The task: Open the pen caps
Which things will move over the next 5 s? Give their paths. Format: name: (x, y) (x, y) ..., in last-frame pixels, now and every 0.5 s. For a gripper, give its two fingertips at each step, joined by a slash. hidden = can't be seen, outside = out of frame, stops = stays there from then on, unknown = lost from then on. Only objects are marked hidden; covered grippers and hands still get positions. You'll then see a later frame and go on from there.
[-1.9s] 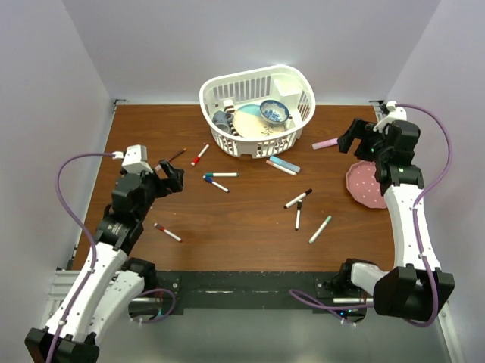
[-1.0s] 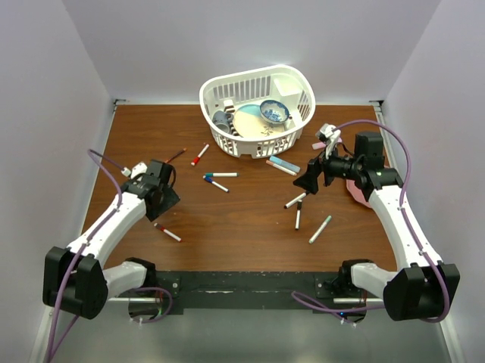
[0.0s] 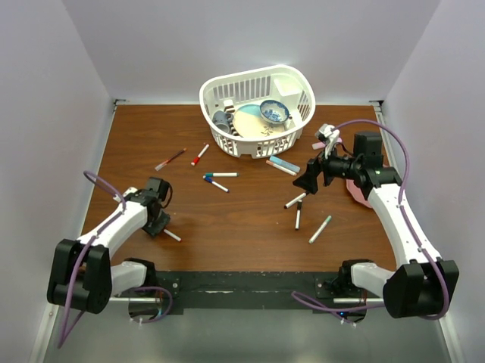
white marker with red tip: (170, 234) (180, 218) (217, 208) (238, 205) (247, 203) (247, 207) (248, 209) (246, 204) (252, 199) (280, 188) (323, 167)
red marker cap: hidden (177, 198) (213, 192) (233, 189) (241, 188) (240, 193) hidden hidden hidden hidden hidden
robot's left gripper: (156, 232)/(161, 226) (161, 223)/(162, 221) (213, 194)/(215, 193) (239, 190)/(241, 190) (243, 189)/(244, 189) (241, 185)/(244, 185) (242, 187)/(247, 188) (243, 188)/(244, 188) (167, 122)/(168, 121) (165, 169)/(167, 168) (168, 183)/(170, 183)
robot's right gripper: (294, 182)/(307, 165) (290, 184)/(301, 168) (254, 211)/(258, 196) (244, 207)/(253, 198) (244, 207)/(244, 207) (243, 212)/(243, 212) (244, 212)/(244, 212) (244, 211)/(245, 211) (242, 216)/(243, 215) (299, 170)/(299, 170) (329, 163)/(330, 163)

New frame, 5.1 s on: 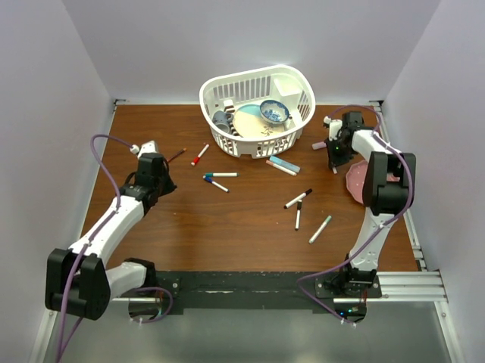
white marker with pale green tip: (319, 231) (319, 231) (319, 231) (319, 231) (319, 231) (319, 231) (319, 231) (319, 231) hidden (296, 179) (293, 166)
pale green marker cap: (328, 219) (328, 219) (328, 219) (328, 219) (328, 219) (328, 219) hidden hidden hidden (300, 197) (288, 181)
robot's left gripper: (169, 184)/(171, 184) (171, 204)/(173, 203) (162, 203)/(174, 199) (158, 199)/(175, 194) (171, 172)/(193, 174) (172, 171)/(194, 174) (171, 170)/(194, 173) (171, 171)/(194, 174) (184, 171)/(204, 177) (238, 184)/(250, 193) (277, 183)/(291, 184)
robot's right gripper: (331, 167)/(332, 166) (326, 166)/(337, 162) (317, 152)/(330, 144) (306, 175)/(315, 162) (304, 225)/(301, 199) (314, 220)/(314, 201) (324, 235)/(318, 218) (318, 228)/(317, 226) (321, 224)/(321, 224) (296, 184)/(297, 184) (291, 168)/(291, 169)

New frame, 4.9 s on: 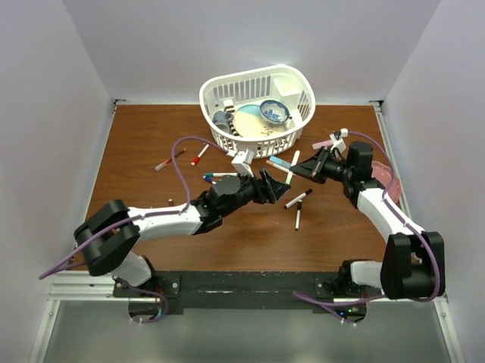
white marker with pale green tip: (293, 166) (293, 165) (288, 181) (282, 200) (279, 214) (281, 218) (280, 218) (279, 218) (282, 213) (306, 186) (326, 171)
pale green marker cap: (288, 181) hidden hidden hidden hidden hidden (261, 226) hidden hidden hidden hidden
robot's left gripper: (275, 183)/(289, 185) (289, 177)/(298, 178) (287, 183)/(288, 183) (268, 211)/(269, 212) (268, 225)/(269, 226) (268, 227)/(269, 227) (265, 221)/(267, 226) (264, 226)/(266, 230) (265, 231)/(265, 231) (246, 239)/(247, 239) (197, 193)/(198, 193)
robot's right gripper: (291, 169)/(291, 169) (290, 167)/(291, 167) (287, 171)/(294, 172) (297, 220)/(290, 194) (287, 228)/(277, 209) (279, 218)/(279, 216) (280, 220)/(278, 217) (279, 219)/(278, 217) (281, 218)/(280, 215) (316, 190)/(316, 187) (326, 178)/(329, 177)

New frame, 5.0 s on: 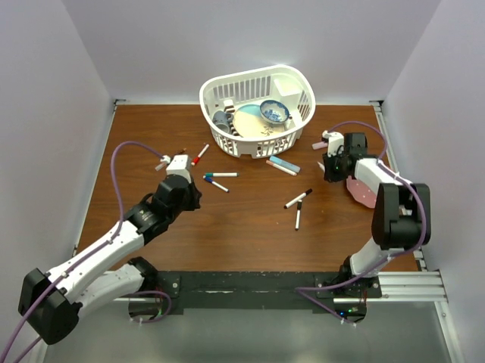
white marker with black tip: (296, 200) (296, 200) (296, 200) (296, 200) (296, 200) (296, 200) (296, 200) (296, 200) (296, 200) (296, 197) (296, 178)
black marker cap: (308, 192) (308, 192) (308, 192) (308, 192) (308, 192) (308, 192) hidden hidden (308, 192) (309, 193) (308, 182)
robot's left gripper: (197, 193)/(199, 193) (173, 196)/(175, 196) (164, 198)/(165, 197) (157, 199)/(158, 198) (158, 206)/(159, 205) (152, 211)/(167, 200) (169, 170)/(192, 166) (170, 172)/(194, 175) (169, 170)/(193, 174) (168, 170)/(192, 174) (181, 170)/(202, 177)
robot's right gripper: (326, 178)/(329, 177) (329, 172)/(331, 172) (327, 174)/(332, 173) (330, 161)/(337, 160) (310, 166)/(315, 163) (306, 170)/(311, 165) (288, 210)/(288, 189) (295, 211)/(291, 191) (294, 209)/(289, 195) (290, 199)/(289, 197) (286, 181)/(286, 180)

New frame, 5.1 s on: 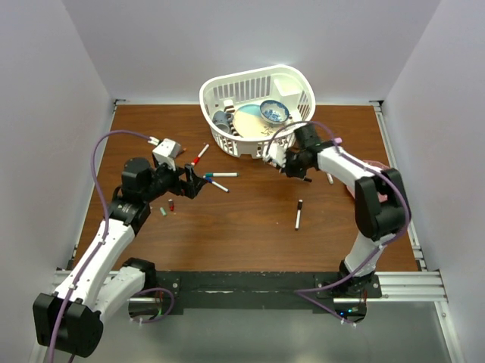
white marker with black tip: (296, 175) (294, 165) (287, 172) (287, 169) (289, 171) (303, 164) (324, 150) (326, 154) (324, 159) (325, 162) (333, 165)
black marker cap: (308, 180) (297, 179) (283, 187) (283, 183) hidden hidden hidden hidden hidden hidden hidden
robot's left gripper: (186, 170)/(206, 179) (243, 186)/(257, 196) (272, 179)/(285, 181) (282, 182)/(290, 182) (286, 185)/(287, 185) (290, 188)/(291, 188) (261, 229)/(262, 229) (193, 199)/(194, 199) (164, 208)/(166, 208) (161, 210)/(164, 208) (155, 205)/(168, 195)
robot's right gripper: (289, 174)/(289, 173) (290, 165)/(290, 165) (288, 165)/(289, 165) (288, 163)/(288, 164) (286, 163)/(289, 167) (284, 166)/(284, 167) (331, 132)/(332, 133) (319, 150)/(320, 151) (318, 152)/(319, 152) (317, 152)/(318, 153) (323, 153)/(325, 153)

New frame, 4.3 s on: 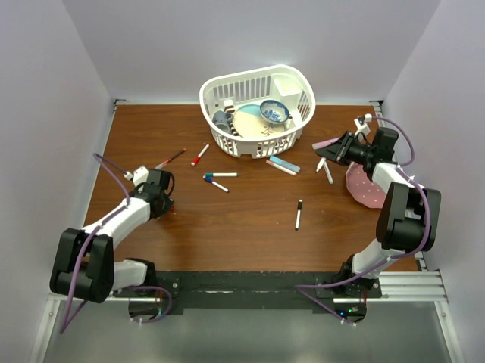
white marker with black tip: (323, 161) (330, 164) (338, 167) (339, 172) (336, 174) stops
robot's left gripper: (162, 208)/(163, 207) (156, 212)/(167, 204) (156, 185)/(177, 176) (168, 172)/(190, 172) (167, 172)/(189, 172) stops
robot's right gripper: (317, 152)/(318, 153) (318, 152)/(320, 153) (334, 161)/(336, 162) (334, 171)/(336, 171) (334, 170)/(339, 169) (326, 146)/(341, 147) (317, 141)/(338, 150) (321, 141)/(335, 148) (330, 141)/(335, 142) (327, 140)/(336, 140) (330, 145)/(334, 145)

